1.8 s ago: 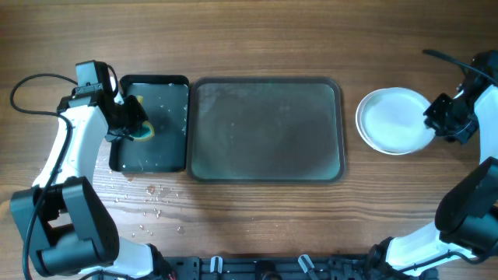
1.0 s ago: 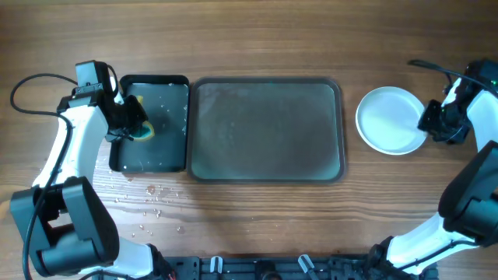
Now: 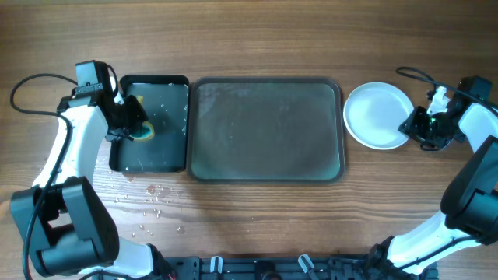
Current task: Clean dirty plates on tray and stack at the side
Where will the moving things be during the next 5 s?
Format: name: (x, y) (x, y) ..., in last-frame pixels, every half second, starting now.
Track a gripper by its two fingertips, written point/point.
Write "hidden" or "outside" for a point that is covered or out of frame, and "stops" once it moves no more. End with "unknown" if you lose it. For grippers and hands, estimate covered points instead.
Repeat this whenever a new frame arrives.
green and yellow sponge: (140, 119) (144, 117) (162, 113) (163, 117) (165, 121) stops
robot's left gripper: (139, 122)/(139, 122) (142, 118)/(143, 118) (163, 115)/(163, 115) (163, 119)/(164, 119) (159, 120)/(170, 119) (148, 121)/(181, 116) stops
robot's right gripper: (400, 129)/(409, 134) (402, 112)/(418, 122) (362, 98)/(380, 105) (351, 98)/(372, 103) (351, 98)/(372, 103) (347, 95)/(377, 102) (349, 83)/(379, 88) (343, 74)/(377, 76) (357, 86)/(409, 62) (391, 169)/(463, 139) (371, 162)/(437, 141)

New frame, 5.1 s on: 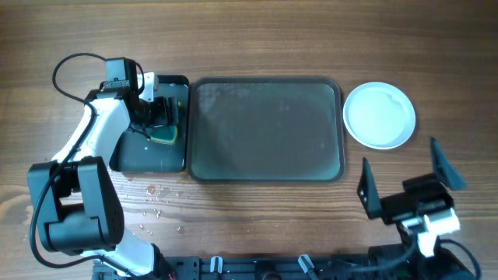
robot's left gripper: (148, 121)/(181, 116) (148, 121)/(181, 116) (148, 121)/(181, 116) (148, 121)/(181, 116) (148, 121)/(181, 116) (151, 120)/(184, 116) (172, 96)/(210, 102) (173, 95)/(211, 102) (117, 107)/(169, 116) (118, 162)/(168, 170) (125, 153)/(173, 162)
robot's right gripper: (370, 159)/(434, 140) (354, 142)/(402, 131) (345, 147)/(386, 140) stops

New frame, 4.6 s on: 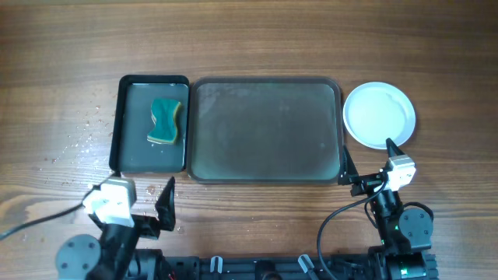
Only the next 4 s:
robot's left gripper: (122, 169)/(171, 177) (121, 143)/(172, 153) (128, 133)/(179, 149) (138, 137)/(182, 148) (143, 145)/(184, 153) stops

